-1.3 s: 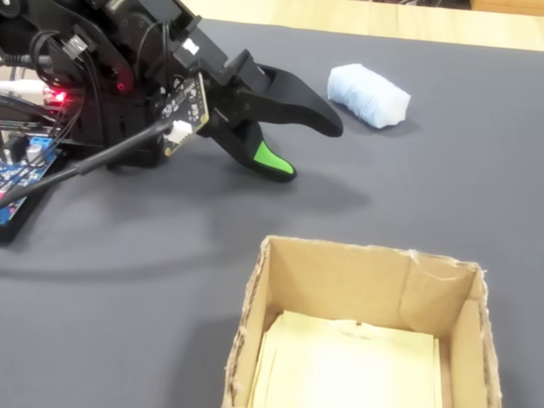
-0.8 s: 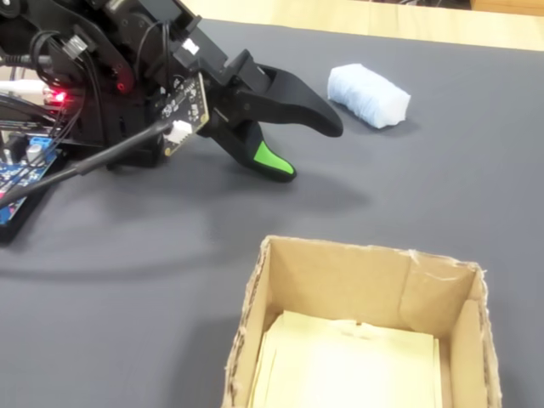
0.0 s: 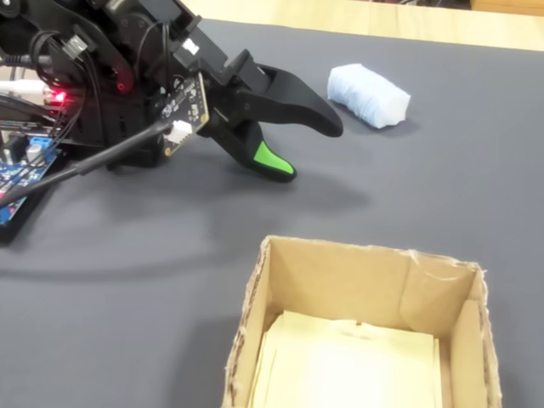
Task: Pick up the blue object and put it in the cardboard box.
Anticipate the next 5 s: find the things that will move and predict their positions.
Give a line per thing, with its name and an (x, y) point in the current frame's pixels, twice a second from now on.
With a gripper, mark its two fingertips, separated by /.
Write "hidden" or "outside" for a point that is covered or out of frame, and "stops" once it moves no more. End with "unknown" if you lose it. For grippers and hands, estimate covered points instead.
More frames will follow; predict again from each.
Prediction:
light blue yarn-wrapped foam roll: (369, 96) (369, 96) (369, 96) (369, 96) (369, 96) (369, 96) (369, 96) (369, 96) (373, 96) (377, 97) (379, 102)
black gripper with green pads: (294, 175)/(341, 132) (294, 175)/(341, 132) (294, 175)/(341, 132) (296, 168)/(342, 122) (298, 160)/(344, 111) (298, 144)/(333, 87) (306, 117)/(333, 59) (324, 110)/(359, 61) (347, 114)/(386, 79) (362, 116)/(395, 88) (360, 118)/(408, 87)

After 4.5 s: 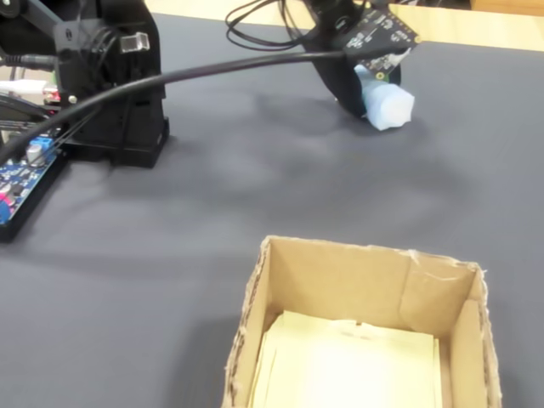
light blue yarn-wrapped foam roll: (377, 97) (379, 102) (363, 105) (364, 172) (368, 241) (378, 322) (387, 388) (390, 394) stops
black gripper with green pads: (362, 116)/(395, 88) (360, 118)/(408, 87) (337, 125)/(387, 99) (335, 181)/(380, 174) (341, 222)/(383, 223) (380, 208)/(427, 171) (407, 184)/(457, 117) (388, 139)/(434, 76) (355, 149)/(401, 92) (323, 160)/(369, 108) (297, 168)/(343, 122)

